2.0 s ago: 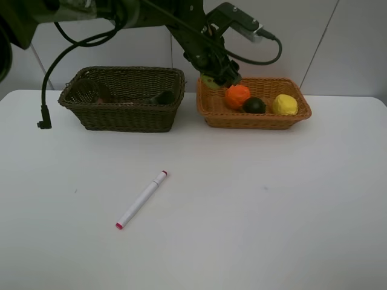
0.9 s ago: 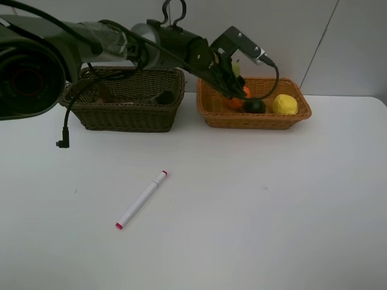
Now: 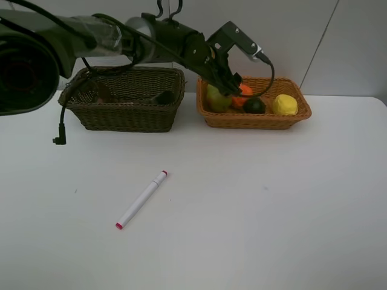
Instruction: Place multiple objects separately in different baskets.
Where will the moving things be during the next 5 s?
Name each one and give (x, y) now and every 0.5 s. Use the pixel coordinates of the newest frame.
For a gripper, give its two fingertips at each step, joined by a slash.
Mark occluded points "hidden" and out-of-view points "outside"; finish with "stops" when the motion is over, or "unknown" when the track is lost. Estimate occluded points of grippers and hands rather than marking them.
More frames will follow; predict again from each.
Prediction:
white marker with pink ends: (141, 200) (141, 200) (141, 200) (141, 200) (141, 200) (141, 200) (141, 200) (142, 200) (144, 201) (146, 201) (146, 192)
black robot gripper: (238, 89)/(213, 79) (223, 81)/(197, 69) (195, 123)/(162, 106) (178, 165)/(142, 145) (166, 197)/(132, 175) (164, 204)/(132, 183) (164, 205)/(134, 185) (163, 204)/(137, 187) (160, 203)/(141, 190) (157, 202)/(145, 193) (156, 192)/(147, 185)

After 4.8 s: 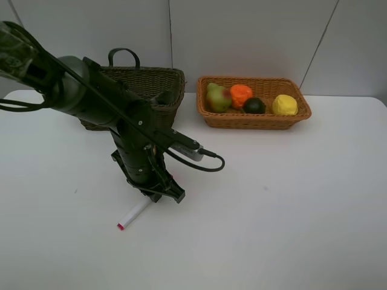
white marker with pink ends: (146, 201) (146, 173) (145, 144) (142, 110) (134, 70) (134, 69) (136, 86) (137, 99) (135, 103) stops
black robot gripper: (155, 201)/(147, 195) (157, 173)/(149, 166) (158, 145)/(150, 137) (154, 112)/(147, 104) (144, 72)/(137, 65) (143, 71)/(136, 65) (146, 84)/(137, 78) (149, 91)/(137, 84) (147, 95)/(134, 88) (142, 92)/(129, 85) (129, 81)/(115, 76)

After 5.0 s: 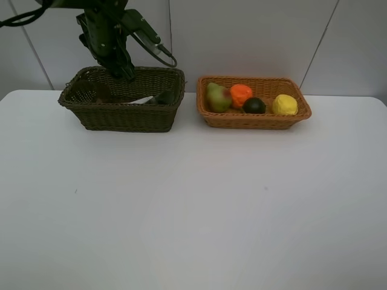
black robot gripper: (128, 80)/(114, 75) (101, 74)/(92, 71) (90, 74)/(85, 70) (35, 134)/(28, 128) outside outside outside outside outside outside outside

